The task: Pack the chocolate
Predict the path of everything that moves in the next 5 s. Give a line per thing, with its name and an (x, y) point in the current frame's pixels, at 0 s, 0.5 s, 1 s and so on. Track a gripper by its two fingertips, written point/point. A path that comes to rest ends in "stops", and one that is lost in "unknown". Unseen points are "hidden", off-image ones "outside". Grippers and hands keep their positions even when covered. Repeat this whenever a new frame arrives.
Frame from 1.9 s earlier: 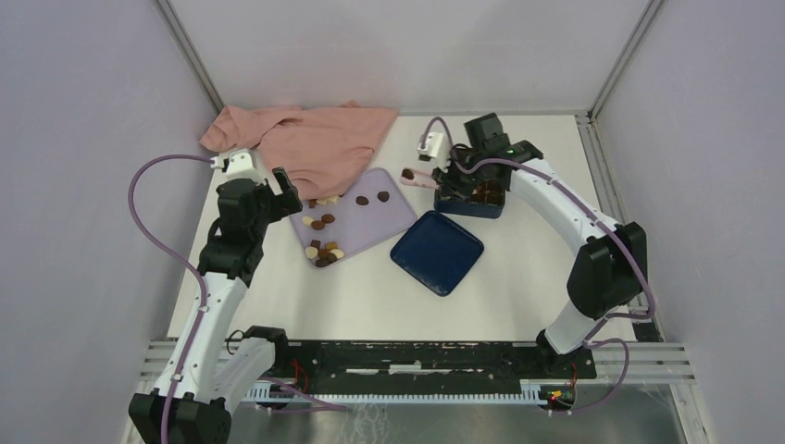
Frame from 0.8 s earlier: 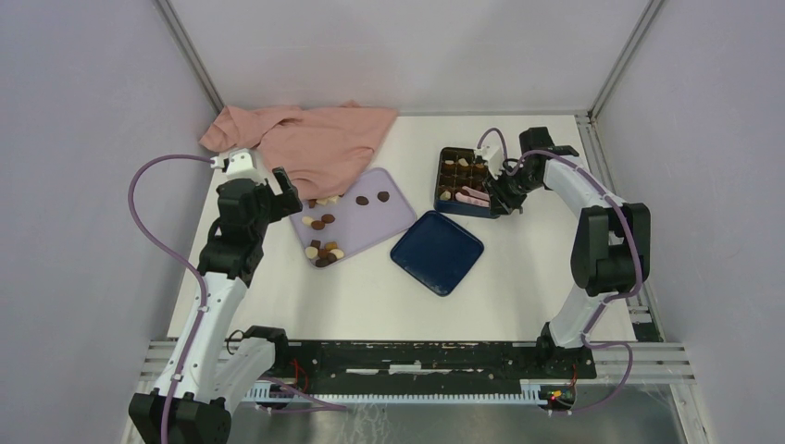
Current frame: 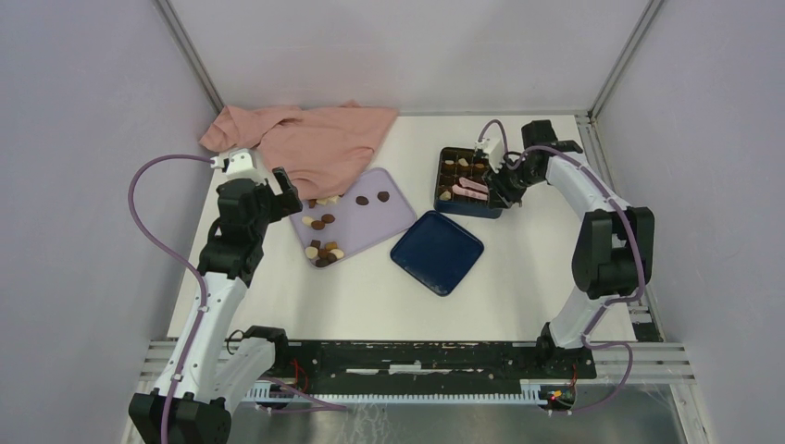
pink-tipped tongs: (483, 193) (441, 199) (381, 223) (354, 229) (348, 227) (342, 225) (340, 224) (342, 222) (390, 207) (471, 183) (506, 198)
brown oval chocolate: (318, 224) (318, 224) (318, 224) (318, 224) (318, 224) (318, 224) (318, 223) (320, 221) (367, 202) (449, 171) (482, 186)
robot's right gripper: (488, 205)/(493, 198) (452, 209)/(453, 199) (391, 231)/(390, 221) (366, 232)/(366, 222) (362, 235)/(363, 226) (357, 233)/(358, 223) (350, 230)/(351, 219) (350, 231)/(351, 225) (375, 218)/(375, 211) (479, 194)/(482, 188) (510, 211)/(513, 207)

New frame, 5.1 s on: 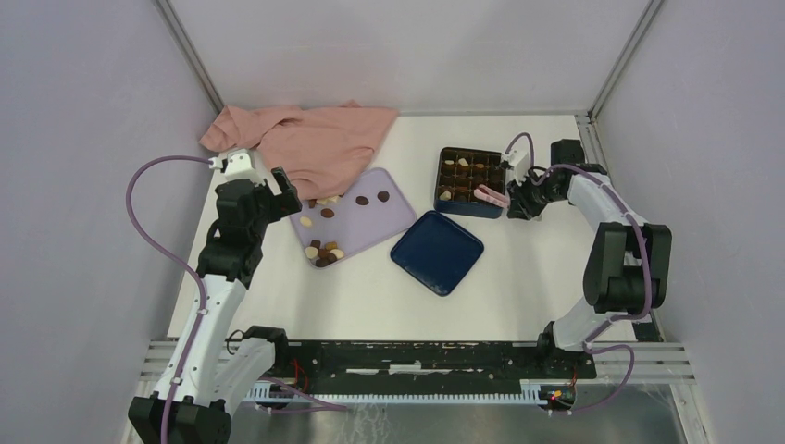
pink-tipped tongs: (504, 201) (501, 203) (500, 198) (494, 193) (452, 191) (411, 196) (391, 197) (385, 198) stops
robot's right gripper: (508, 214)/(512, 209) (507, 216)/(510, 211) (504, 216)/(509, 209) (502, 207)/(507, 200) (460, 205)/(463, 196) (419, 207)/(420, 198) (399, 206)/(401, 196) (395, 208)/(397, 197) (392, 210)/(393, 203) stops

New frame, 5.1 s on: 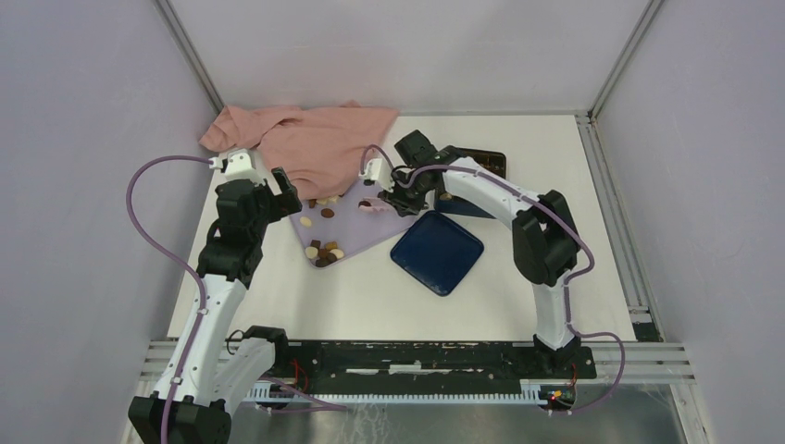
pink-tipped tongs: (388, 205) (461, 182) (487, 191) (513, 200) (519, 202) (519, 202) (531, 191) (542, 204) (544, 216) stops
dark oval chocolate: (364, 202) (434, 173) (461, 182) (487, 191) (493, 193) stops
robot's right gripper: (400, 213)/(402, 206) (468, 194)/(472, 187) (526, 206)/(530, 200) (523, 213)/(527, 207) (523, 215)/(527, 209) (522, 215)/(528, 208) (529, 201)/(534, 194) (536, 217)/(543, 215) (538, 227)/(551, 228) (536, 225)/(557, 224) (523, 155)/(552, 140)

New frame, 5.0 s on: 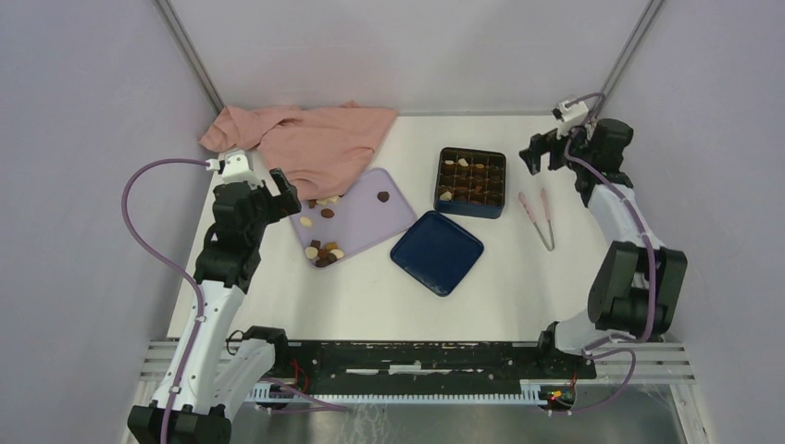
dark chocolate piece: (465, 195) (465, 195) (465, 195) (471, 199) (483, 199) (487, 203) (486, 220) (488, 228) (499, 224) (501, 216) (494, 219)
brown oval chocolate: (478, 196) (478, 196) (478, 196) (485, 199) (498, 197) (501, 198) (500, 210) (503, 217) (513, 213) (517, 205) (508, 208)
dark oval chocolate: (493, 197) (493, 197) (493, 197) (501, 198) (514, 192) (518, 191) (516, 200) (518, 205) (528, 201) (532, 194) (524, 195)
blue chocolate box with dividers: (471, 182) (471, 182) (471, 182) (476, 185) (485, 179) (486, 175) (481, 188) (481, 199) (490, 194) (493, 187) (484, 190)
robot's right gripper: (520, 153)/(548, 137) (501, 167)/(519, 164) (499, 171)/(509, 170) (504, 172)/(506, 172) (514, 158)/(515, 158) (514, 144)/(515, 144) (504, 156)/(505, 156) (499, 164)/(499, 163) (514, 161)/(515, 160) (513, 151)/(514, 150) (502, 151)/(503, 150)

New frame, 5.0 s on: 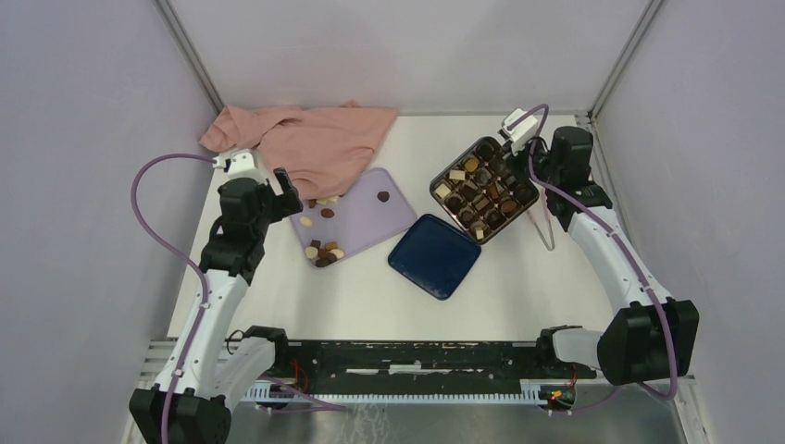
dark chocolate piece: (493, 220) (487, 218) (465, 200) (461, 201) (464, 210) (465, 197) (464, 214) (459, 228) stops
brown oval chocolate: (508, 209) (503, 209) (481, 198) (476, 201) (479, 210) (481, 198) (480, 214) (475, 227) stops
dark oval chocolate: (524, 195) (518, 195) (498, 194) (492, 201) (495, 211) (497, 199) (496, 213) (492, 224) (491, 227) (491, 227) hidden
blue chocolate box with dividers: (483, 190) (481, 188) (470, 176) (469, 180) (472, 192) (473, 178) (470, 195) (465, 208) stops
dark blue square lid: (434, 256) (434, 256) (434, 256) (434, 256) (434, 256) (434, 256) (429, 265) (422, 278) stops
robot's left gripper: (259, 200)/(294, 190) (259, 200)/(295, 190) (273, 201)/(307, 193) (306, 213)/(334, 210) (319, 226)/(342, 225) (320, 229)/(342, 229) (321, 230)/(343, 229) (334, 234)/(354, 234) (362, 244)/(386, 248) (366, 230)/(395, 234) (387, 242)/(415, 247)
robot's right gripper: (502, 152)/(503, 151) (502, 152)/(503, 152) (498, 156)/(499, 156) (499, 169)/(500, 169) (503, 182)/(504, 183) (506, 168)/(507, 168) (502, 178)/(503, 179) (491, 195)/(495, 195) (500, 171)/(517, 165) (485, 200)/(498, 167) (483, 226)/(495, 195)

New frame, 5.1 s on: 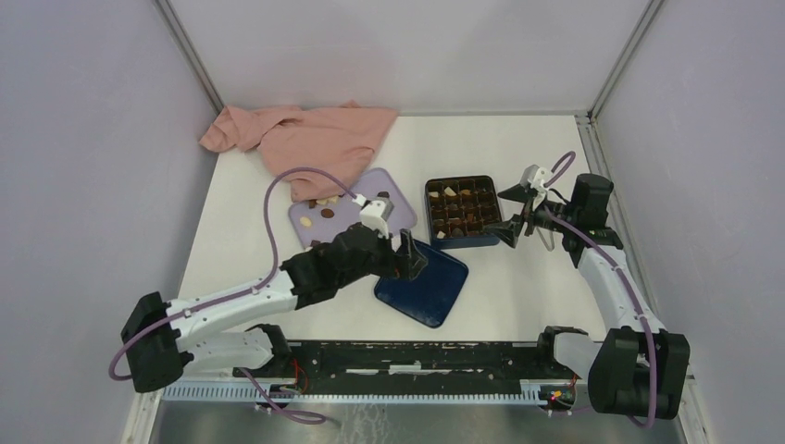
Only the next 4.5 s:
dark blue square lid: (421, 282) (421, 282) (421, 282) (420, 282) (419, 281) (419, 280) (422, 276) (425, 271) (428, 265) (430, 264)
robot's left gripper: (396, 252)/(426, 258) (432, 273)/(451, 281) (452, 284)/(467, 291) (452, 291)/(461, 296) (455, 293)/(459, 295) (455, 294)/(455, 294) (452, 284)/(452, 284) (449, 283)/(449, 283) (445, 281)/(445, 281) (441, 277)/(441, 277)
robot's right gripper: (483, 226)/(496, 195) (487, 221)/(504, 193) (494, 217)/(514, 191) (494, 217)/(515, 191) (494, 217)/(514, 192) (494, 217)/(514, 191) (488, 227)/(502, 197) (476, 278)/(468, 241) (466, 285)/(453, 254) (464, 258)/(452, 226)

